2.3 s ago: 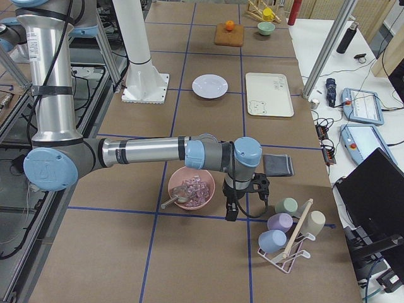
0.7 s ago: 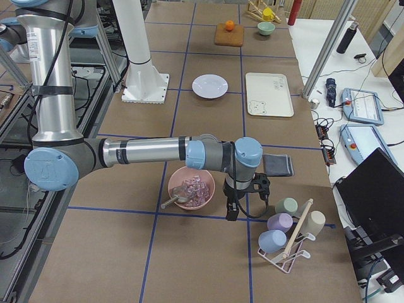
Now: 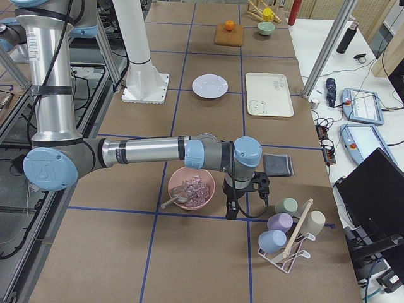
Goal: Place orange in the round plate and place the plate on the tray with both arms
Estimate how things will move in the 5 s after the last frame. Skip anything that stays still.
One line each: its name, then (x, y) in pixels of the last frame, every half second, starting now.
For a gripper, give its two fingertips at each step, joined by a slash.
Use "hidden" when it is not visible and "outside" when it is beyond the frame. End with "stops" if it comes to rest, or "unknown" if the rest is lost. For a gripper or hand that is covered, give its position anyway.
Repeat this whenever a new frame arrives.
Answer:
orange: (230, 25) (230, 25) (230, 25) (230, 25) (230, 25) (230, 25) (230, 26) (230, 26) (230, 27) (236, 29) (230, 45)
robot's left gripper: outside outside/(236, 1) (237, 8)/(237, 14) (235, 14)/(236, 20) (233, 19)/(233, 25) (231, 21)/(231, 27) (229, 23)/(229, 29) (228, 25)/(228, 31) (227, 28)/(226, 32) (235, 29)/(236, 33) (230, 48)/(233, 53)

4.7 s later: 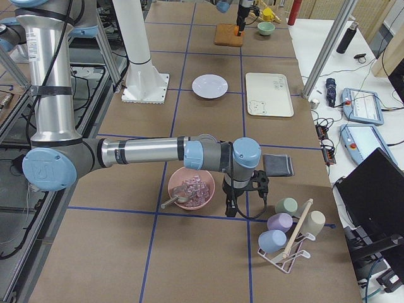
orange: (239, 30) (225, 54) (214, 78) (212, 82) (210, 87) stops
robot's left gripper: (236, 33)/(237, 38) (224, 57)/(227, 63) (212, 78)/(215, 85) (208, 86)/(212, 93) (208, 85)/(212, 93) (215, 72)/(218, 79) (235, 46)/(238, 52) (243, 31)/(246, 37) stops
robot's right gripper: (227, 191)/(228, 213) (226, 188)/(227, 210) (228, 183)/(229, 205) (235, 155)/(235, 175) (239, 136)/(238, 156) (238, 118)/(237, 137) (233, 105)/(230, 122) (222, 95)/(218, 110) (212, 88)/(208, 103) stops

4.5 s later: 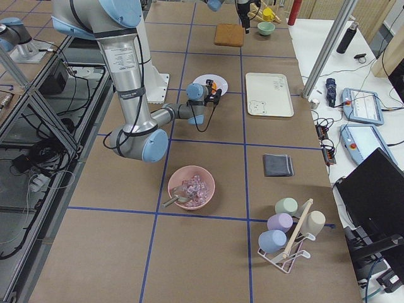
orange: (211, 86) (212, 86) (212, 85) (216, 81) (222, 74) (237, 75) (254, 80) (271, 85) (273, 88) stops
white round plate: (210, 86) (210, 85) (211, 84) (214, 81) (218, 75) (232, 77) (249, 82) (266, 87) (267, 90) stops
robot's right gripper: (212, 87)/(208, 101) (212, 87)/(208, 101) (212, 85)/(208, 99) (214, 84)/(212, 91) (217, 82)/(216, 83) (233, 77)/(233, 78) (258, 80)/(257, 81) (265, 89)/(265, 90) (267, 94)/(264, 98) (267, 105)/(262, 118) (255, 126)/(254, 142)

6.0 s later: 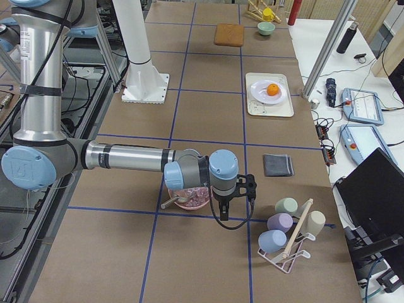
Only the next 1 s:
robot's left gripper: outside/(232, 5) outside/(225, 0) outside/(224, 0)
robot's right gripper: (224, 193)/(224, 215) (220, 201)/(221, 224) (220, 202)/(221, 226)

